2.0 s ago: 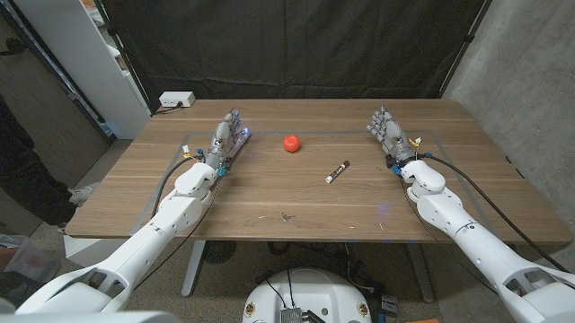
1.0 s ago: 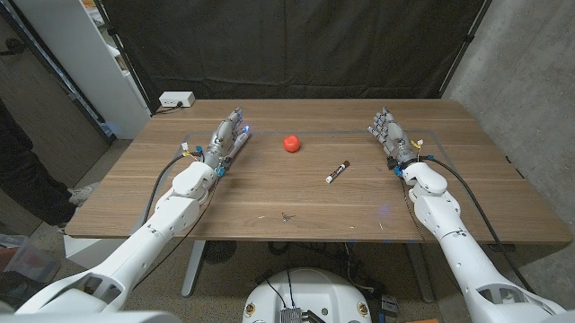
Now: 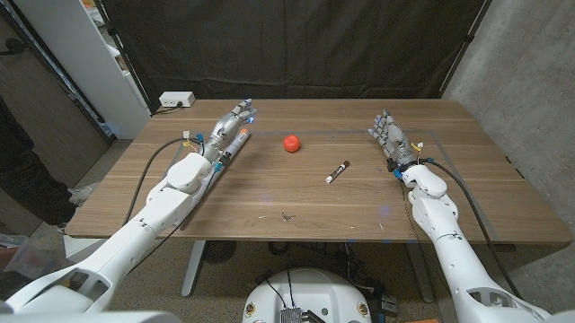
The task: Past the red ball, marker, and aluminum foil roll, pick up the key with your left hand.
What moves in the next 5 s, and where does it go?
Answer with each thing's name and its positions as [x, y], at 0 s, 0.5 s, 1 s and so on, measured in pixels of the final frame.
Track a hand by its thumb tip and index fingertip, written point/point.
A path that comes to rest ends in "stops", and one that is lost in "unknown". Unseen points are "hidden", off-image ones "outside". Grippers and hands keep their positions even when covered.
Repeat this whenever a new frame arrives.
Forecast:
left hand: [256, 110]/[250, 100] [264, 110]/[259, 94] [272, 113]/[269, 92] [280, 116]/[279, 89] [286, 116]/[287, 85] [288, 118]/[294, 83] [295, 122]/[304, 85] [304, 129]/[319, 91] [310, 135]/[331, 98] [316, 142]/[341, 107] [317, 148]/[347, 116]

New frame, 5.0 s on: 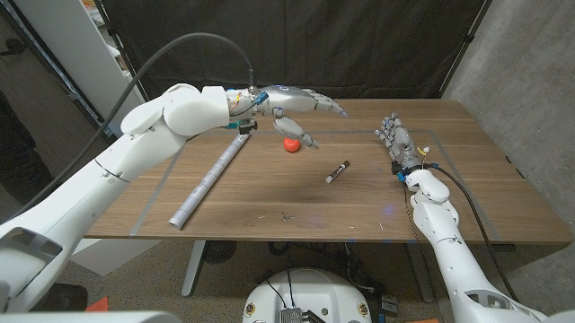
left hand: [317, 148]/[347, 116] [314, 153]/[343, 124] [309, 155]/[336, 132] [306, 156]/[331, 142] [305, 158]/[327, 150] [305, 163]/[325, 159] [305, 172]/[327, 170] [304, 178]/[323, 177] [299, 180]/[316, 179] [296, 183]/[313, 182] [292, 186]/[309, 185]

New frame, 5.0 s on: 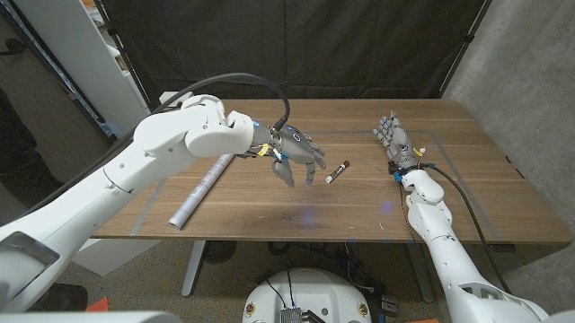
left hand: [292, 186]/[309, 185] [289, 189]/[305, 187] [286, 194]/[301, 192] [281, 198]/[296, 197] [276, 201]/[290, 198] [272, 201]/[287, 199] [272, 203]/[287, 200] [272, 205]/[287, 201] [272, 207]/[287, 203] [272, 209]/[288, 206] [272, 211]/[287, 208]

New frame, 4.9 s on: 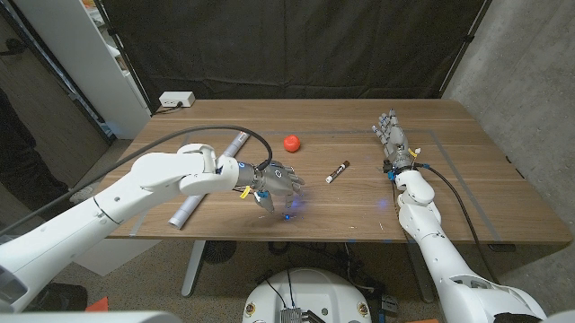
small metal key: [287, 217] [287, 217] [287, 217] [287, 217] [287, 217] [287, 216] [284, 214] [285, 211] [287, 207] [287, 202] [290, 196]
left hand: [272, 211]/[287, 208] [271, 213]/[287, 209] [274, 213]/[287, 210] [278, 215]/[289, 214] [282, 218]/[288, 217] [280, 218]/[288, 215] [280, 214]/[284, 214] [282, 210]/[286, 210] [283, 205]/[288, 206] [284, 199]/[288, 201] [286, 193]/[291, 194]

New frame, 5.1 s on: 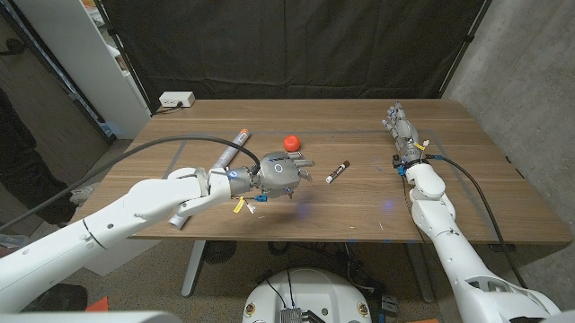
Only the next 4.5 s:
small metal key: [290, 195] [292, 188] [294, 179] [298, 169] [299, 158] [300, 150] [301, 142] [300, 137] [299, 131] [298, 128]
left hand: [287, 192]/[291, 193] [289, 185]/[293, 185] [292, 176]/[295, 175] [295, 167]/[298, 165] [296, 157]/[299, 155] [297, 150]/[300, 147] [298, 143]/[302, 140] [297, 137]/[301, 134] [296, 132]/[301, 129] [296, 128]/[300, 126]

